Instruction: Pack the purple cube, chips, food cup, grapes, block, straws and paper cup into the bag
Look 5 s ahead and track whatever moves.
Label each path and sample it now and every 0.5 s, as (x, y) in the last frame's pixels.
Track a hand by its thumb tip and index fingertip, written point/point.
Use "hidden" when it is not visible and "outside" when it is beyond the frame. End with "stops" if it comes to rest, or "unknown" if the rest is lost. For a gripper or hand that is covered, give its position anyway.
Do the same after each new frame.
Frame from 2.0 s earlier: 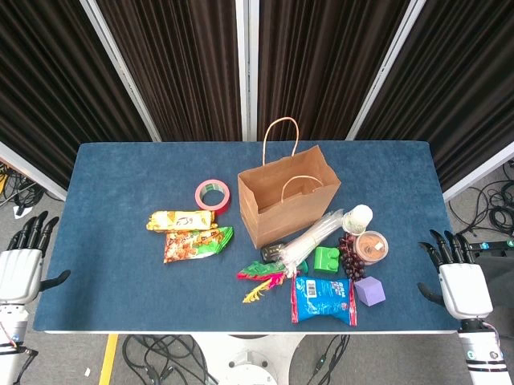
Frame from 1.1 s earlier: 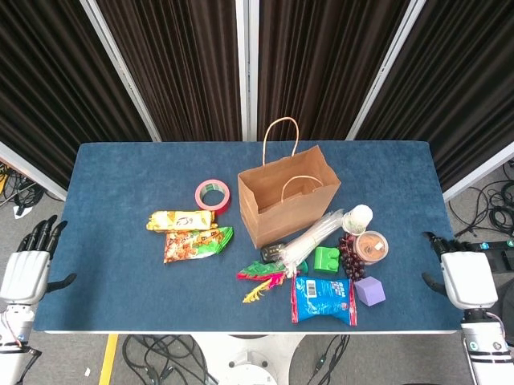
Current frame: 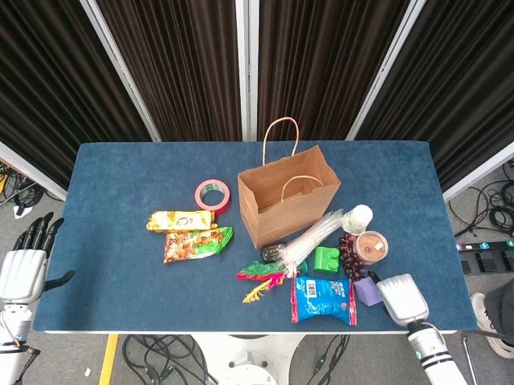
purple cube: (369, 291) (369, 291) (369, 286) (370, 256) (356, 192) (324, 147) (305, 158) (300, 163) hidden hidden hidden
right robot hand: (383, 303)/(369, 273) (377, 302)/(364, 272) (374, 297)/(360, 270) (378, 267)/(366, 240) (365, 210)/(352, 177) (331, 164)/(319, 129) (309, 171)/(295, 141) (307, 174)/(292, 138) (337, 184)/(327, 143) (404, 215)/(404, 174) (377, 281)/(370, 245)

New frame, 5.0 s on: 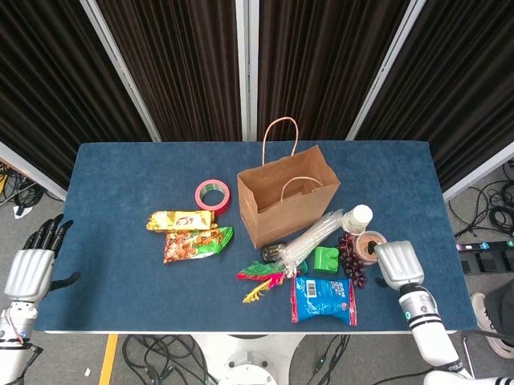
blue chips packet: (324, 299) (324, 299) (324, 299) (322, 300) (322, 300) (322, 299) (329, 283) (351, 229) (330, 155) (300, 138) (294, 146)
right robot hand: (377, 281)/(370, 245) (350, 316)/(334, 282) (344, 316)/(328, 276) (339, 310)/(324, 274) (335, 308)/(319, 276) (331, 308)/(316, 280) (337, 292)/(323, 263) (361, 243)/(346, 213) (338, 168)/(325, 133) (305, 150)/(291, 114) (295, 158)/(282, 124)

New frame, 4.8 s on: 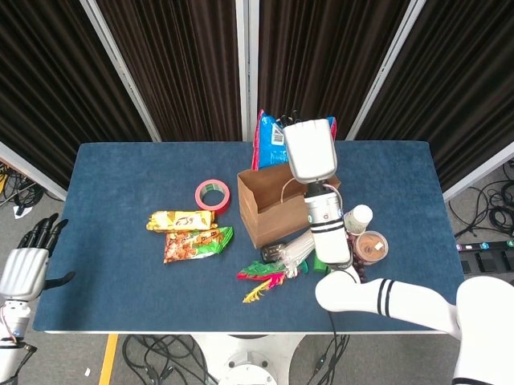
blue chips packet: (293, 142) (296, 153) (296, 163) (288, 176) (279, 200) (275, 207) stops
left robot hand: (75, 274)/(67, 221) (75, 274)/(68, 221) (76, 274)/(69, 221) (76, 273)/(70, 220) (78, 273)/(72, 220) (80, 272)/(75, 220) stops
right robot hand: (295, 154)/(281, 120) (296, 163)/(284, 130) (296, 171)/(285, 137) (293, 176)/(281, 135) (305, 185)/(295, 142) (364, 189)/(360, 145) (396, 237)/(390, 195) (390, 262)/(385, 223) (377, 265)/(372, 226) (372, 264)/(366, 225) (371, 263)/(365, 226)

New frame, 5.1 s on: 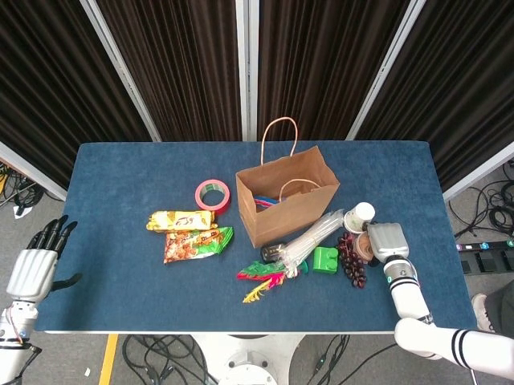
clear food cup with brown contents: (369, 246) (372, 240) (373, 206) (330, 158) (300, 164) (299, 170) (298, 194) stops
right robot hand: (370, 263)/(365, 226) (375, 258)/(371, 218) (379, 229)/(375, 182) (334, 183)/(329, 131) (306, 185)/(296, 139) (307, 188)/(295, 136) (304, 183)/(292, 120) (346, 178)/(350, 127) (367, 236)/(358, 193) (373, 277)/(354, 240) (368, 269)/(353, 230)

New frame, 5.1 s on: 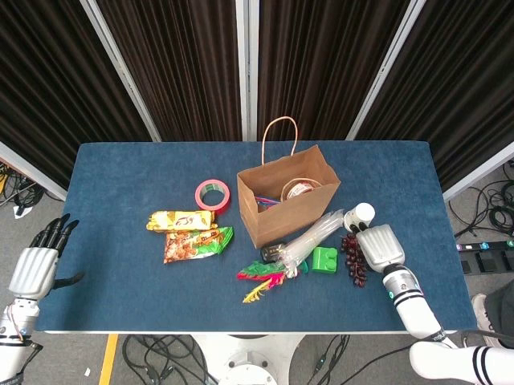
bunch of dark red grapes: (355, 258) (355, 258) (355, 258) (355, 260) (355, 260) (355, 262) (354, 256) (346, 229) (319, 175) (298, 164) (289, 174)
left robot hand: (84, 274)/(78, 221) (85, 274)/(80, 222) (89, 269)/(86, 218) (92, 265)/(88, 214) (92, 262)/(88, 212) (91, 261)/(85, 212) (90, 261)/(84, 211) (90, 262)/(84, 211) (88, 263)/(82, 211) stops
right robot hand: (367, 267)/(353, 228) (361, 265)/(341, 230) (360, 261)/(345, 238) (352, 265)/(333, 242) (353, 262)/(339, 241) (352, 261)/(340, 240) (351, 257)/(341, 238) (348, 228)/(336, 203) (326, 174)/(314, 142) (305, 160)/(293, 131) (295, 167)/(283, 141)

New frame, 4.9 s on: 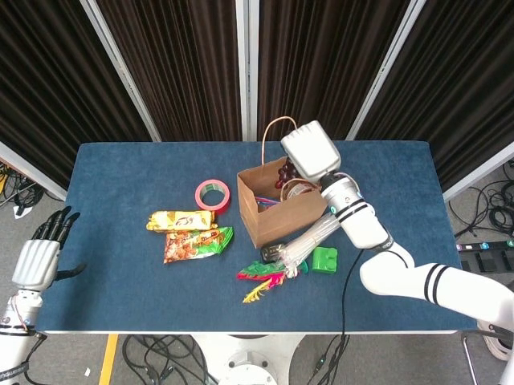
bunch of dark red grapes: (290, 171) (286, 187) (285, 196) stops
right robot hand: (296, 165)/(286, 140) (291, 176)/(271, 141) (301, 153)/(286, 105) (365, 196)/(350, 154) (356, 265)/(341, 229) (348, 273)/(334, 237) (340, 278)/(326, 240) (334, 277)/(320, 243) (332, 274)/(317, 242) stops

